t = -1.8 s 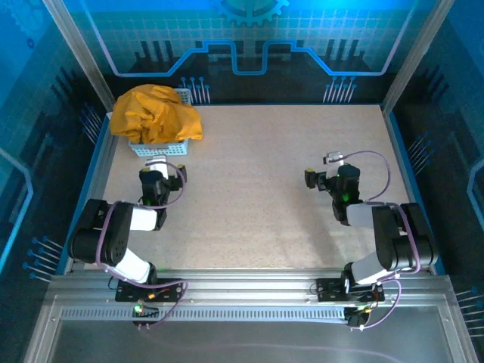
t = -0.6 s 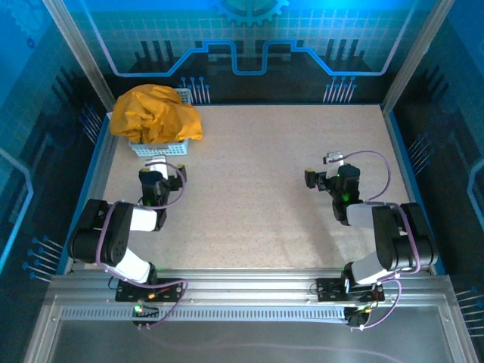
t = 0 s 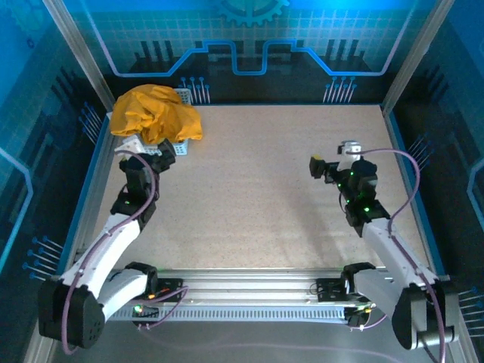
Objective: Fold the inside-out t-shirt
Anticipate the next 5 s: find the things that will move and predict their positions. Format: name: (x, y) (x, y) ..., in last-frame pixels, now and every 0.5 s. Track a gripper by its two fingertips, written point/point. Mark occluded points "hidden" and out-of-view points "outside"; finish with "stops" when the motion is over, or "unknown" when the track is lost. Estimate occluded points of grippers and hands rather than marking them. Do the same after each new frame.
orange t-shirt: (154, 116) (154, 116) (154, 116) (148, 115) (139, 115) (141, 116) (148, 93) (195, 129) (252, 182) stops
light blue plastic basket: (160, 123) (160, 123) (160, 123) (154, 123) (147, 123) stops
robot's left gripper: (135, 153)/(161, 141) (148, 142)/(172, 129) (150, 131)/(171, 118) (157, 136)/(171, 127) (143, 134)/(145, 132) (150, 122)/(151, 121) (133, 61)/(134, 60) (186, 42)/(187, 41) (245, 154)/(254, 153) (242, 161)/(266, 168) (246, 175)/(269, 187)
robot's right gripper: (316, 156)/(344, 154) (323, 154)/(342, 164) (295, 164)/(319, 166) (283, 171)/(307, 169) (281, 173)/(305, 171) (282, 172)/(306, 170) (284, 176)/(308, 173) (287, 178)/(312, 176) (287, 178)/(312, 176) (301, 177)/(326, 182) (301, 184)/(325, 190)

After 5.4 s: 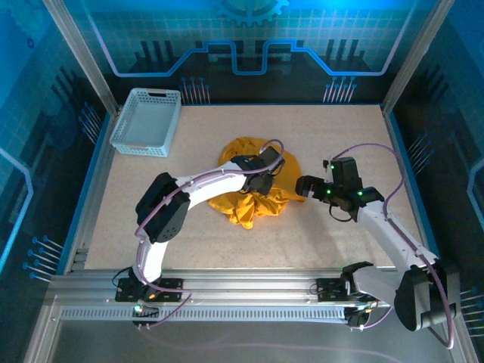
orange t-shirt: (254, 179) (250, 179) (241, 175) (239, 177) (234, 171) (233, 172) (231, 179) (229, 187) (232, 180) (241, 166) (248, 167)
robot's left gripper: (253, 179)/(264, 184) (258, 167)/(258, 168) (229, 131)/(229, 131) (205, 130)/(206, 129) (170, 122)/(170, 122) (165, 126)/(165, 125) (174, 160)/(174, 160) (174, 160)/(174, 160) (173, 156)/(173, 156) (146, 119)/(146, 119) (123, 109)/(123, 109)
robot's right gripper: (300, 186)/(324, 191) (292, 192)/(316, 196) (263, 196)/(286, 194) (259, 190)/(268, 188) (289, 167)/(290, 166) (289, 161)/(289, 161) (275, 189)/(289, 186) (270, 200)/(285, 195) (284, 183)/(286, 183) (324, 148)/(325, 148) (387, 136)/(387, 136)

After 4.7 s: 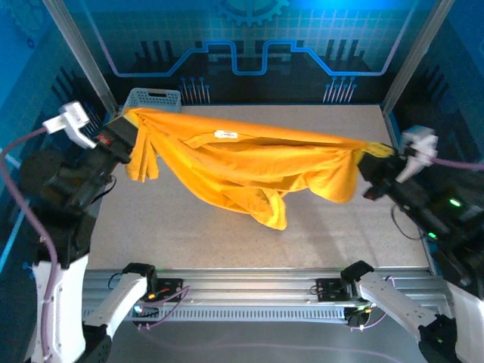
orange t-shirt: (246, 162) (249, 170) (252, 177) (255, 185) stops
robot's left gripper: (133, 112)/(133, 112) (153, 97)/(153, 97) (192, 135)/(192, 134) (177, 113)/(196, 101) (210, 175)/(234, 176) (239, 233)/(257, 249) (239, 238)/(253, 253) (247, 244)/(254, 252) (247, 244)/(253, 251) (250, 238)/(252, 240) (251, 228)/(253, 229)
robot's right gripper: (359, 144)/(359, 144) (346, 118)/(347, 118) (319, 135)/(320, 135) (311, 108)/(332, 111) (297, 164)/(320, 165) (297, 210)/(318, 212) (296, 212)/(318, 215) (296, 212)/(318, 215) (295, 212)/(317, 215) (294, 212)/(317, 215) (290, 217)/(312, 218)

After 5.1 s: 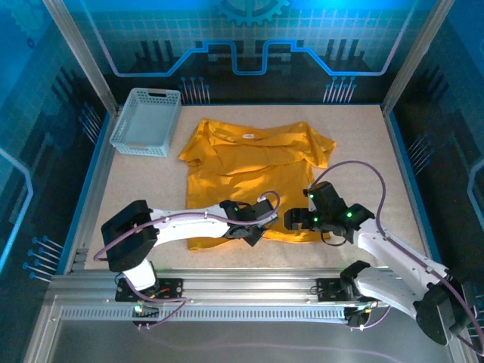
robot's left gripper: (251, 228)/(253, 229) (254, 222)/(254, 222) (253, 214)/(253, 214) (257, 207)/(257, 208) (257, 214)/(257, 214) (242, 218)/(257, 226) (239, 218)/(258, 230) (247, 212)/(253, 214) (251, 201)/(252, 202) (252, 192)/(253, 192) (254, 185)/(254, 185)
robot's right gripper: (288, 220)/(310, 220) (279, 229)/(300, 227) (257, 241)/(270, 236) (252, 226)/(265, 222) (262, 212)/(274, 209) (260, 209)/(273, 206) (263, 207)/(277, 204) (271, 208)/(287, 205) (262, 223)/(276, 217) (247, 223)/(260, 216) (241, 223)/(254, 214)

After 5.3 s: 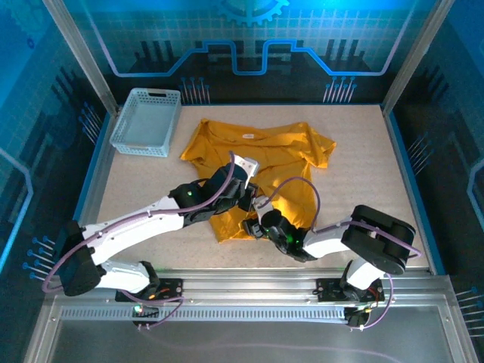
orange t-shirt: (258, 178) (259, 177) (262, 178) (265, 182) (266, 190) (265, 185) (263, 182) (262, 175) (255, 178) (265, 174) (272, 172)
robot's left gripper: (254, 187)/(255, 187) (257, 186)/(257, 186) (268, 179)/(269, 180) (281, 182)/(281, 182) (320, 182)/(320, 183) (340, 171)/(341, 171) (326, 161)/(326, 161) (333, 161)/(334, 161) (313, 155)/(313, 155) (374, 169)/(375, 169) (376, 180)/(376, 180)
robot's right gripper: (245, 216)/(258, 208) (248, 207)/(263, 200) (252, 193)/(268, 188) (251, 175)/(268, 173) (248, 160)/(265, 160) (236, 145)/(255, 145) (234, 157)/(252, 159) (228, 139)/(248, 141) (226, 156)/(245, 157) (209, 161)/(227, 163) (222, 169)/(242, 169)

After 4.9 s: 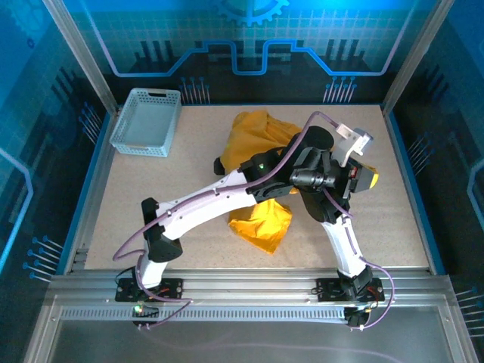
orange t-shirt: (272, 172) (272, 172) (266, 182) (262, 186) (254, 192) (251, 198) (247, 197) (242, 198) (240, 197) (244, 187) (251, 181)
robot's left gripper: (377, 179)/(377, 179) (374, 180)/(375, 180) (277, 139)/(278, 139) (256, 145)/(256, 145) (187, 161)/(188, 161) (198, 185)/(198, 185) (189, 187)/(189, 187) (178, 190)/(178, 190) (176, 191)/(176, 191) (173, 193)/(174, 193) (176, 187)/(198, 179)
robot's right gripper: (218, 169)/(239, 169) (230, 174)/(247, 171) (232, 180)/(249, 178) (237, 183)/(253, 181) (250, 192)/(264, 190) (250, 194)/(268, 191) (241, 191)/(260, 187) (253, 191)/(254, 191) (245, 172)/(245, 172) (275, 136)/(275, 136) (271, 144)/(271, 144)

